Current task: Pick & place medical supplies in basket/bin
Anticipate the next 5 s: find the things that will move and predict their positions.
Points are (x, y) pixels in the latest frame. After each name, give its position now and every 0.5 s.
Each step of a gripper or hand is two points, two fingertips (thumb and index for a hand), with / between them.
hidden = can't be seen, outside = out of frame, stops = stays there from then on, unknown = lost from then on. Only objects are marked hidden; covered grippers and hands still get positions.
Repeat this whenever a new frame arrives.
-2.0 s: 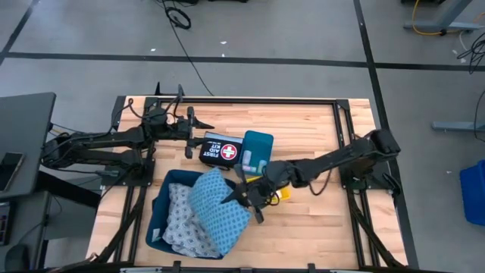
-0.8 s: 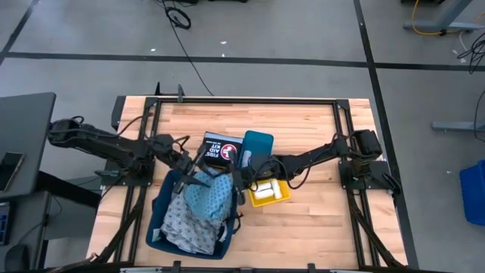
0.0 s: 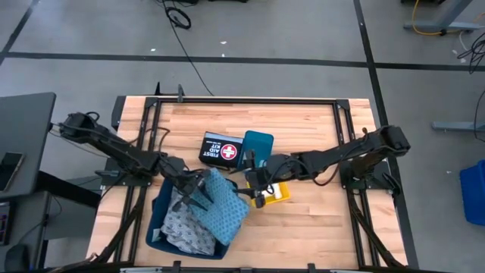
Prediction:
robot's left gripper: (213, 202)/(207, 209) (218, 203)/(213, 210) (226, 186)/(223, 193) (205, 148)/(206, 155) (210, 146)/(211, 153) (210, 145)/(210, 152) (209, 140)/(210, 147) (204, 131)/(206, 136) stops
robot's right gripper: (232, 189)/(229, 172) (251, 176)/(250, 158) (276, 165)/(278, 149) (277, 165)/(279, 150) (272, 161)/(276, 147) (271, 156)/(272, 143) (274, 152)/(274, 140) stops

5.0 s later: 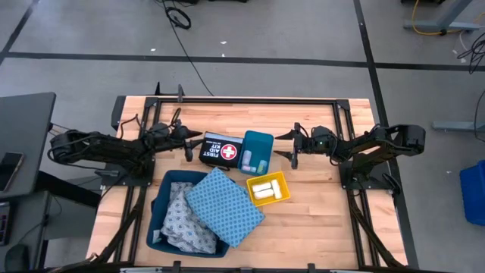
human hand: outside outside outside outside outside outside (1, 271)/(11, 265) (0, 271)/(9, 259) (0, 270)/(7, 253) stops

